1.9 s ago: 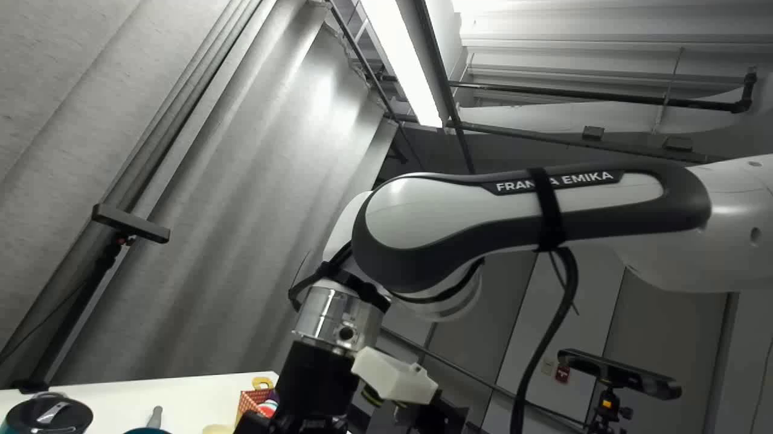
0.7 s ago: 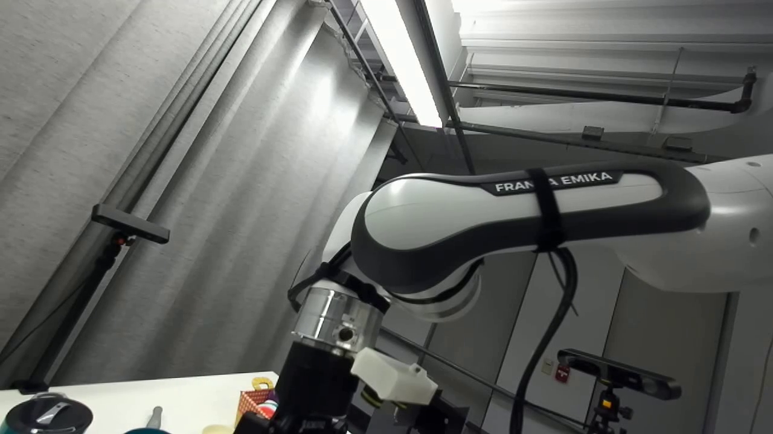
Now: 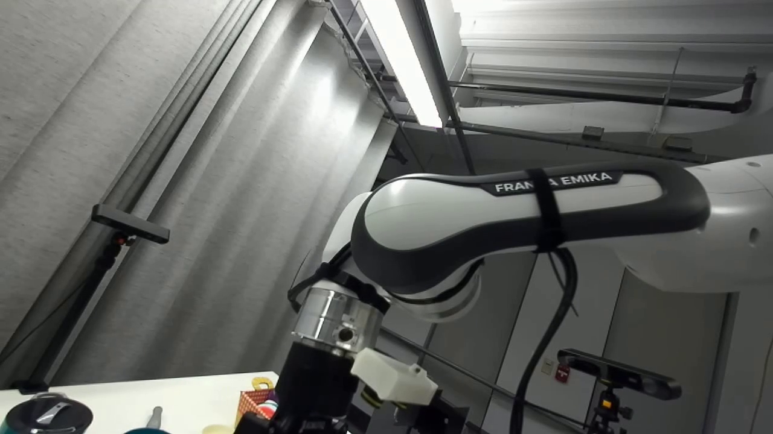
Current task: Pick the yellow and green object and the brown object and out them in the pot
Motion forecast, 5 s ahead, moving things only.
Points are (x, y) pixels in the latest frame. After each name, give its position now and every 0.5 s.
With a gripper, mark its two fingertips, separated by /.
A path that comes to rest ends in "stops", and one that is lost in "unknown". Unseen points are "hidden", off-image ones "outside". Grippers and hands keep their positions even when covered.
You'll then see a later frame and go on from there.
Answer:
gripper: outside outside outside (313, 407)/(268, 396) (317, 389)/(276, 375) (309, 388)/(268, 375) (304, 398)/(262, 386) (308, 412)/(266, 400) (307, 419)/(265, 409) (307, 419)/(265, 408) (303, 429)/(260, 420)

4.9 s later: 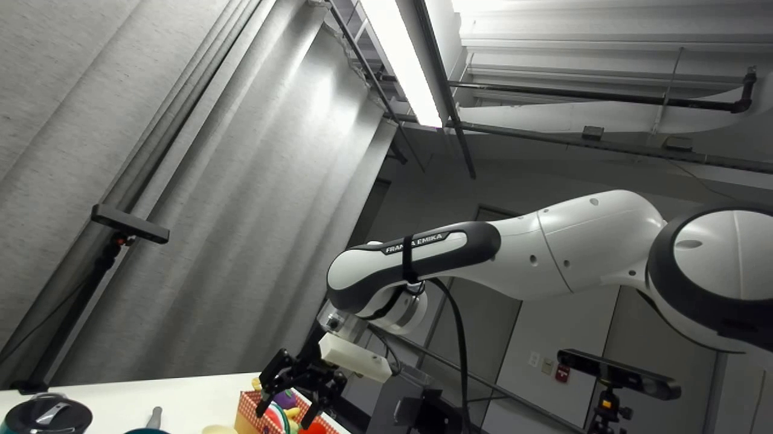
gripper: (304, 424)/(262, 414) outside outside outside outside outside outside outside outside outside outside

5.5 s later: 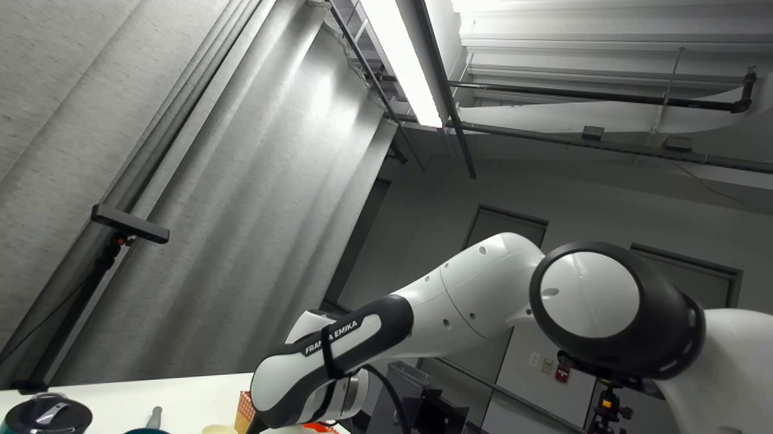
gripper: outside outside outside outside outside outside outside outside (260, 399)/(239, 397) (248, 409)/(227, 407) (256, 400)/(236, 397)

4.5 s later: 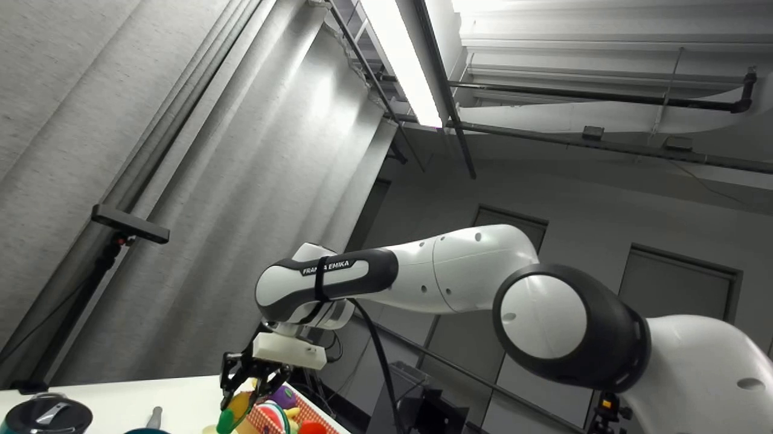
yellow and green toy: (234, 414) (246, 408) (255, 408) (256, 420) hidden hidden hidden hidden hidden hidden hidden
gripper: (248, 408)/(227, 406) (256, 400)/(237, 397) (271, 406)/(252, 404) (272, 420)/(245, 418) (278, 421)/(238, 418) (276, 421)/(236, 419) (286, 413)/(247, 411) (309, 433)/(269, 433) outside outside outside

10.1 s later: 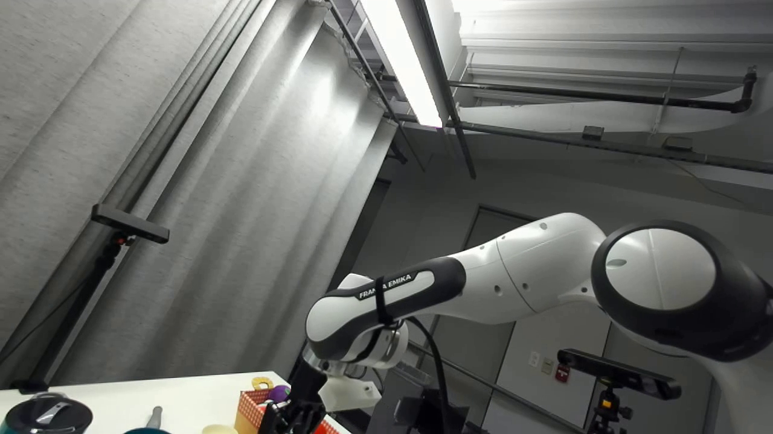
gripper: outside (262, 431)/(239, 433) (255, 413)/(232, 413) (257, 417)/(235, 418) (268, 421)/(235, 422) (272, 417)/(234, 418) (277, 411)/(240, 411) (300, 418)/(264, 418) outside outside outside

